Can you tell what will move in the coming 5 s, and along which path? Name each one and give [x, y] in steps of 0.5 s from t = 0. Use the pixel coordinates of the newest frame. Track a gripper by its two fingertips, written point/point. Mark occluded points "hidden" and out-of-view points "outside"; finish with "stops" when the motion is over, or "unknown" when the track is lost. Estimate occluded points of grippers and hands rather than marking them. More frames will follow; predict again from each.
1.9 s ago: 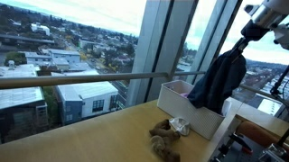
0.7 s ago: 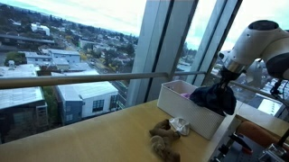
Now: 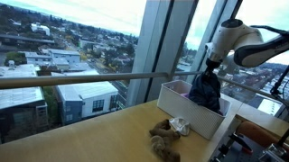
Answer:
dark blue garment: [205, 94] [204, 98] [205, 100] [205, 102] [205, 102] hidden hidden hidden hidden [205, 102] hidden
brown plush toy: [164, 142] [164, 142] [164, 142] [164, 142] [164, 142] [163, 143] [158, 144] [152, 146] [149, 147] [149, 147] [151, 146]
gripper: [206, 78]/[206, 78] [202, 81]/[200, 85] [199, 74]/[194, 84] [190, 79]/[187, 92] [183, 96]/[181, 112] [175, 112]/[173, 128] [167, 124]/[164, 140] [161, 126]/[157, 141] [156, 119]/[152, 135] [152, 120]/[148, 138] [155, 136]/[152, 155]

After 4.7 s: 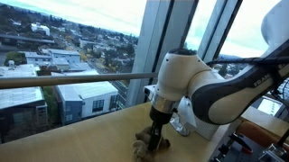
brown plush toy: [149, 147] [153, 145] [153, 143] [167, 118] [182, 94] [194, 87] [204, 91] [208, 94] [206, 96] stops
gripper: [153, 129]/[150, 147] [155, 141]/[152, 158] [153, 143]/[152, 149] [154, 132]/[154, 132] [176, 98]/[176, 98] [203, 77]/[203, 77] [209, 89]/[209, 89] [206, 98]/[206, 98] [204, 98]/[202, 102] [204, 78]/[200, 88] [187, 91]/[190, 108]

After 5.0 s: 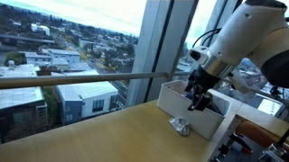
small white cloth: [180, 126] [180, 126] [180, 126] [180, 126] [182, 128] [182, 127] [186, 97] [202, 76] [199, 87] [180, 92] [181, 94]
gripper: [187, 91]/[190, 108] [172, 111]/[182, 127] [178, 117]/[190, 128] [182, 125]/[195, 136] [186, 130]/[194, 137] [188, 132]/[189, 133] [191, 98]/[192, 100] [210, 78]/[211, 79] [210, 82]/[210, 86] [213, 86]/[213, 99] [216, 87]/[216, 102]

